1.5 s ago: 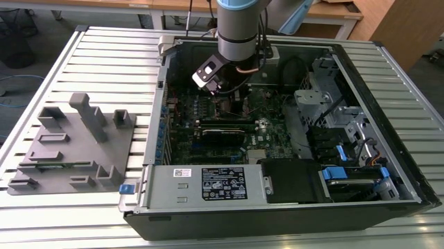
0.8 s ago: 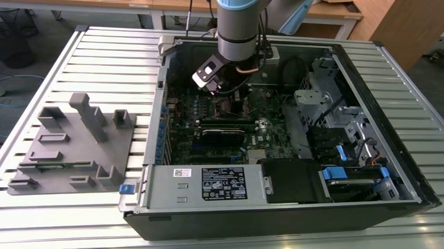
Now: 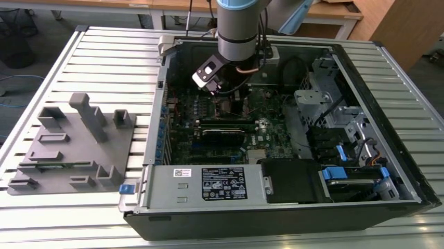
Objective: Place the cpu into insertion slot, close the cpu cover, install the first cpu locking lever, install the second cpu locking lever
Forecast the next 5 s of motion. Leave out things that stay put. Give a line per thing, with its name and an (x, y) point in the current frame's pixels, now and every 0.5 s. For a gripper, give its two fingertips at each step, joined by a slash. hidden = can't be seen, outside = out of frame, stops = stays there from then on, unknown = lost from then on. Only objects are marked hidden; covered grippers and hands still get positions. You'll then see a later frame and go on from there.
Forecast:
gripper: (235, 121)/(233, 105) (235, 121)/(233, 105) (235, 120)/(233, 103) (235, 118)/(233, 102) (235, 118)/(233, 102) (235, 118)/(233, 103) (235, 115)/(234, 106) (234, 113)/(234, 109) stops

